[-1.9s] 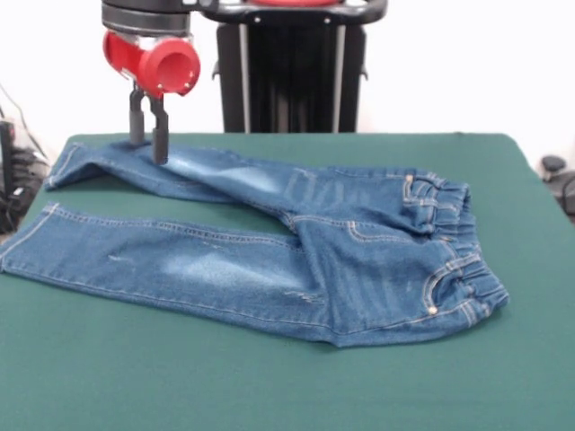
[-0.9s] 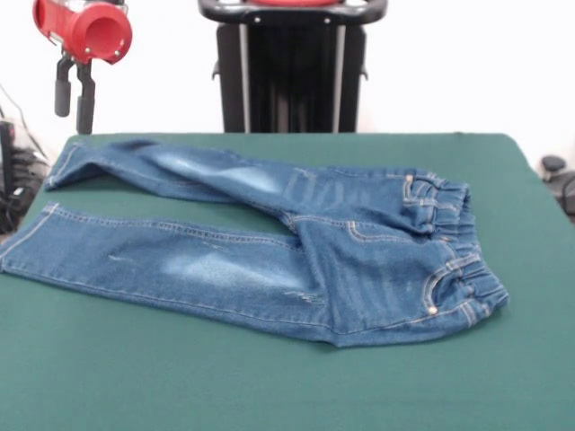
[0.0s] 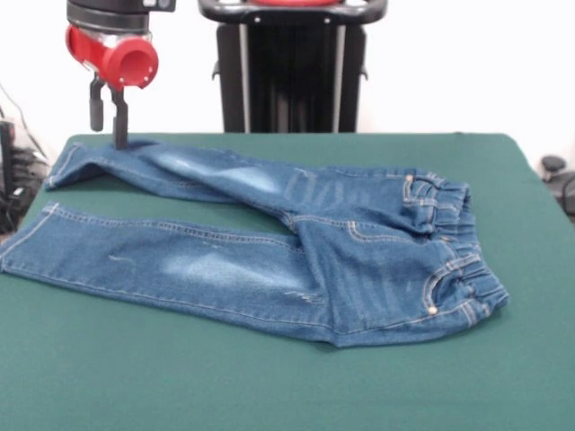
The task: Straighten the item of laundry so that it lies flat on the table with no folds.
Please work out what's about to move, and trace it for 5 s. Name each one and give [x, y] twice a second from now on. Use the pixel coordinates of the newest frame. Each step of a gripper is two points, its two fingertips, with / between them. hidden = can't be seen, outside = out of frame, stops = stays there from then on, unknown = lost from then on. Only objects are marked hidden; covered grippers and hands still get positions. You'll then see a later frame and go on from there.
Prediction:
gripper: [117, 148]/[101, 134] [128, 168]/[109, 155] [147, 183]/[126, 170] [135, 165]/[117, 152] [110, 146]/[95, 133] [101, 144]/[83, 131] [106, 150]/[87, 137] [134, 168]/[114, 157] [149, 174]/[128, 164] [174, 182]/[148, 174] [170, 195]/[146, 186]

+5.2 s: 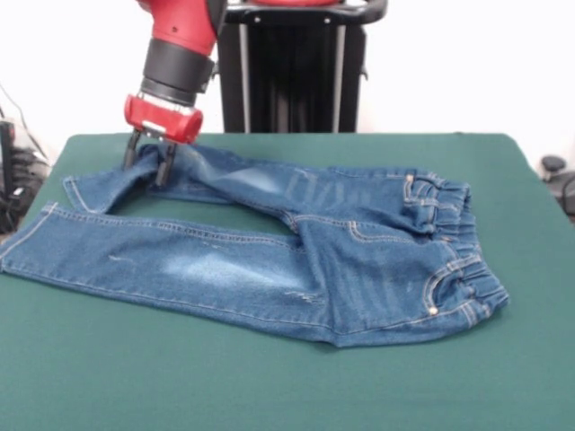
gripper: [160, 187]/[136, 178] [142, 166]/[117, 157] [139, 149]/[112, 142] [119, 155]/[91, 146] [110, 166]/[82, 158] [100, 164]/[73, 155] [113, 168]/[85, 159] [144, 190]/[118, 181] [147, 192]/[123, 183] [126, 177]/[116, 172] [111, 172]/[111, 172]

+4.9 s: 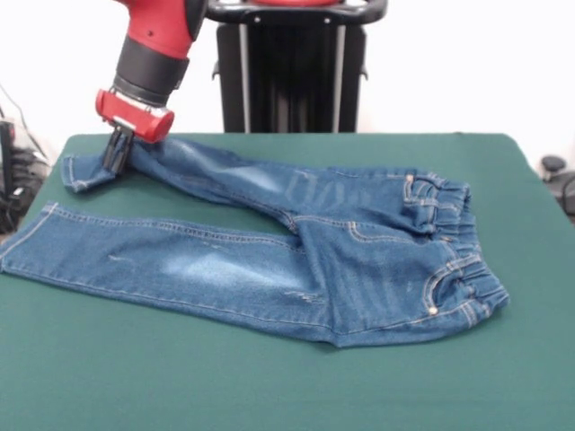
gripper: [113, 172]/[113, 172] [99, 168]/[99, 168] [107, 166]/[107, 166] [100, 161]/[100, 161] [91, 155]/[83, 146] [68, 153]/[50, 132] [43, 137]/[28, 116] [54, 167]/[38, 149] [61, 179]/[45, 162] [61, 165]/[44, 147] [69, 157]/[52, 140]

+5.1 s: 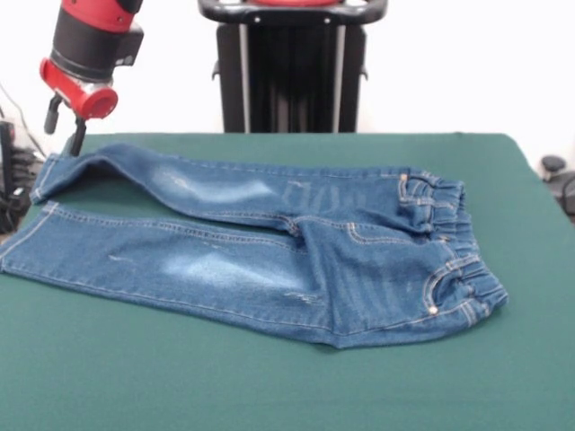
gripper: [70, 155]/[53, 138] [83, 158]/[66, 142] [118, 171]/[99, 157] [116, 171]/[94, 155] [108, 171]/[87, 153] [103, 169]/[84, 151] [96, 167]/[77, 148] [83, 157]/[63, 138] [64, 146]/[45, 126] [48, 145]/[29, 124] [41, 153]/[22, 132]

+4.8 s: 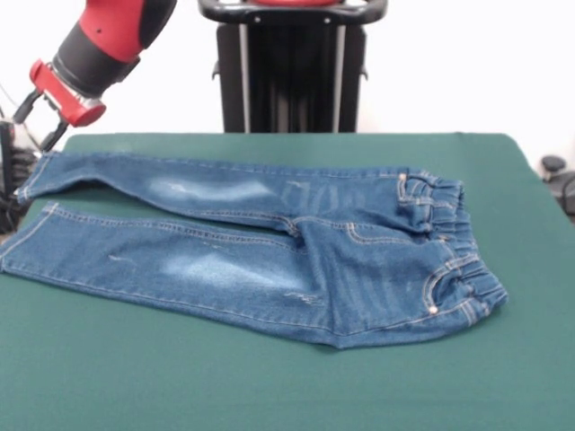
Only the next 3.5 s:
gripper: [42, 149]/[23, 128] [49, 163]/[30, 143] [67, 181]/[48, 162] [67, 181]/[47, 162] [58, 162]/[38, 142] [17, 116]/[0, 95] [12, 132]/[3, 117] [79, 141]/[69, 128]

